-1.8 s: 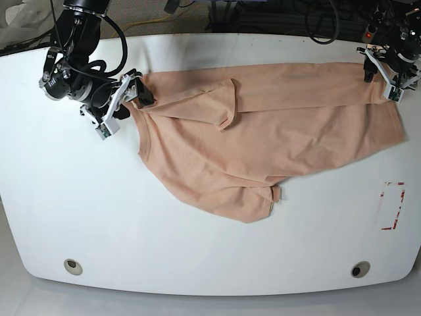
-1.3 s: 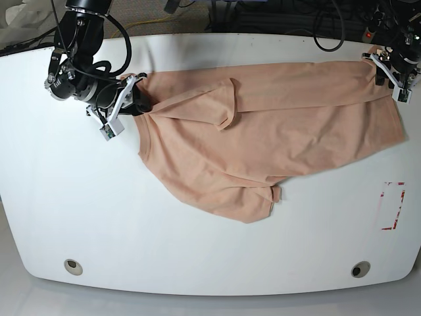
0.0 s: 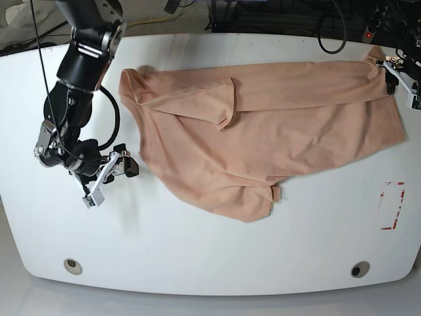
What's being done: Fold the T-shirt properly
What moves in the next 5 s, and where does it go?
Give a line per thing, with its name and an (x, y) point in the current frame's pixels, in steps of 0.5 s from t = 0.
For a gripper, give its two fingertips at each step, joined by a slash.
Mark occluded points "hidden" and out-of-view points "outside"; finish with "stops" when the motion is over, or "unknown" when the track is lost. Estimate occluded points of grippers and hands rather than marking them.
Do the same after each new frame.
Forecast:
peach T-shirt: (253, 130) (253, 130) (254, 130) (254, 130) (254, 131) (254, 132) (255, 135) (256, 190) (293, 265) (276, 251) (252, 200)
robot's left gripper: (411, 102)/(392, 98) (412, 108)/(393, 104) outside/(410, 115) (416, 120)/(396, 126) (400, 133)/(380, 136) (382, 144)/(382, 144) (393, 152)/(393, 152) (409, 201)/(408, 201) outside outside (403, 178)/(402, 178)
robot's right gripper: (133, 179)/(112, 182) (159, 178)/(139, 181) (194, 177)/(176, 182) (189, 178)/(185, 179) (189, 177)/(186, 178) (188, 174)/(187, 174) (182, 183)/(181, 183) (147, 242)/(147, 243) outside outside (93, 198)/(92, 198)

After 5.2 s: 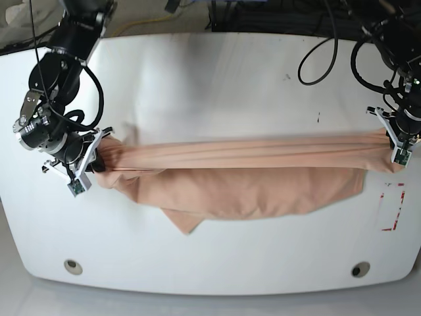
peach T-shirt: (245, 176) (241, 160) (238, 145) (236, 133) (236, 133) (236, 133) (237, 131) stops
robot's left gripper: (395, 147)/(394, 147) (385, 112)/(385, 111) (393, 106)/(375, 98) (399, 121)/(381, 114) (379, 123)/(360, 115) (364, 106)/(347, 99) (372, 104)/(355, 97) (392, 133)/(370, 128) (389, 160)/(363, 159) (364, 164)/(342, 167) (350, 164)/(349, 164)
robot's right gripper: (99, 164)/(98, 164) (104, 103)/(104, 103) (115, 91)/(92, 99) (107, 127)/(82, 134) (105, 157)/(82, 159) (115, 174)/(95, 172) (128, 162)/(121, 162) (120, 163)/(119, 163) stops

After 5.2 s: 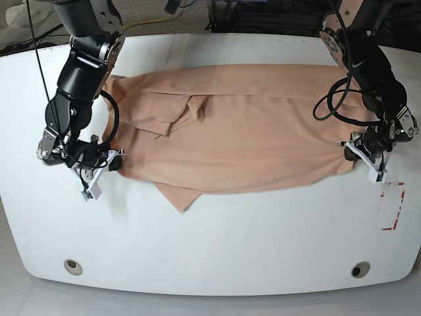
peach T-shirt: (237, 128) (237, 148) (260, 245) (252, 276) (240, 193) (233, 134) (234, 123) (235, 118) (234, 116) (232, 111) (232, 111)
robot's left gripper: (355, 163)/(354, 163) (372, 181)/(370, 181) (419, 277)/(417, 277) outside (384, 177)/(382, 177) (376, 114)/(369, 111) (386, 87)/(368, 76) (374, 117)/(357, 108) (373, 89)/(358, 80) (375, 78)/(360, 70) (377, 92)/(362, 81)
robot's right gripper: (116, 168)/(114, 168) (106, 203)/(105, 203) (75, 307)/(73, 307) (51, 304)/(50, 304) (81, 175)/(80, 175) (100, 111)/(96, 112) (105, 82)/(94, 87) (106, 115)/(95, 122) (129, 100)/(117, 105) (111, 71)/(99, 77) (109, 95)/(96, 103)

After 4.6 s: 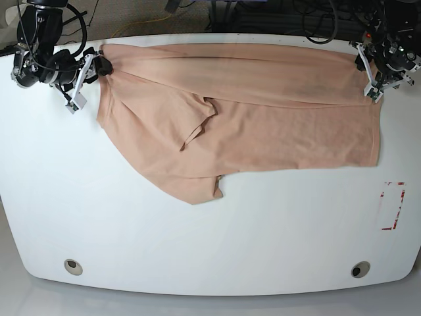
peach T-shirt: (232, 111) (232, 111) (232, 111) (232, 111) (232, 111) (232, 110) (232, 110) (232, 113) (232, 136) (225, 122) (222, 116)
robot's left gripper: (374, 80)/(360, 71) (381, 95)/(366, 85) (390, 123)/(372, 116) (393, 125)/(373, 117) (401, 151)/(379, 148) (397, 162)/(372, 169) (380, 163)/(356, 167) (358, 170)/(357, 170) (374, 189)/(373, 189) (375, 165)/(375, 165) (371, 130)/(367, 128)
robot's right gripper: (108, 73)/(97, 78) (108, 103)/(95, 111) (112, 167)/(101, 169) (133, 178)/(122, 179) (157, 170)/(147, 170) (152, 168)/(152, 168) (152, 166)/(152, 166) (153, 176)/(152, 176) (144, 190)/(143, 191) (131, 164)/(130, 164) (135, 120)/(130, 123)

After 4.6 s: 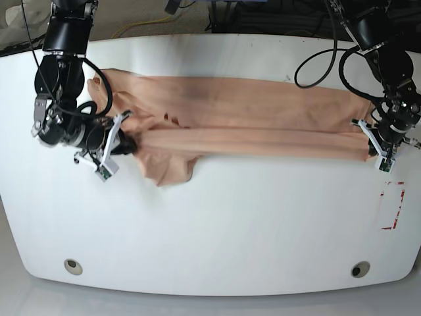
peach T-shirt: (224, 119) (222, 115) (220, 112) (221, 109) (223, 107) (219, 106) (219, 105) stops
robot's left gripper: (374, 158)/(374, 158) (376, 124)/(364, 119) (382, 144)/(361, 136) (363, 131)/(342, 121) (362, 124)/(342, 115) (361, 124)/(341, 115) (361, 124)/(342, 115) (362, 125)/(342, 116) stops
robot's right gripper: (133, 149)/(132, 149) (139, 118)/(126, 126) (131, 152)/(110, 162) (165, 164)/(147, 169) (175, 166)/(175, 166) (159, 172)/(159, 173) (123, 136)/(122, 136) (129, 91)/(129, 91) (131, 110)/(116, 118) (119, 143)/(99, 148) (124, 136)/(105, 141)

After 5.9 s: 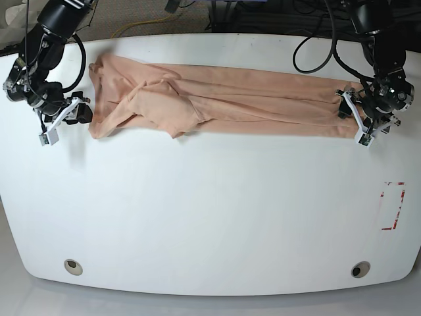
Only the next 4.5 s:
peach T-shirt: (220, 99) (220, 99) (220, 99) (222, 98) (222, 97) (222, 96) (222, 95) (225, 122) (220, 124) (219, 124)
robot's left gripper: (363, 127)/(343, 119) (362, 127)/(343, 118) (363, 128)/(344, 119) (363, 127)/(344, 118) (364, 127)/(344, 118) (364, 127)/(344, 119) (364, 127)/(344, 118) (365, 138)/(343, 128) (376, 155)/(352, 144) (362, 141)/(339, 131)
robot's right gripper: (88, 122)/(77, 122) (106, 142)/(92, 145) (140, 140)/(125, 144) (103, 119)/(87, 121) (78, 106)/(62, 107) (106, 121)/(91, 124) (120, 103)/(104, 104) (115, 146)/(102, 145) (117, 155)/(102, 159) (156, 123)/(140, 130)

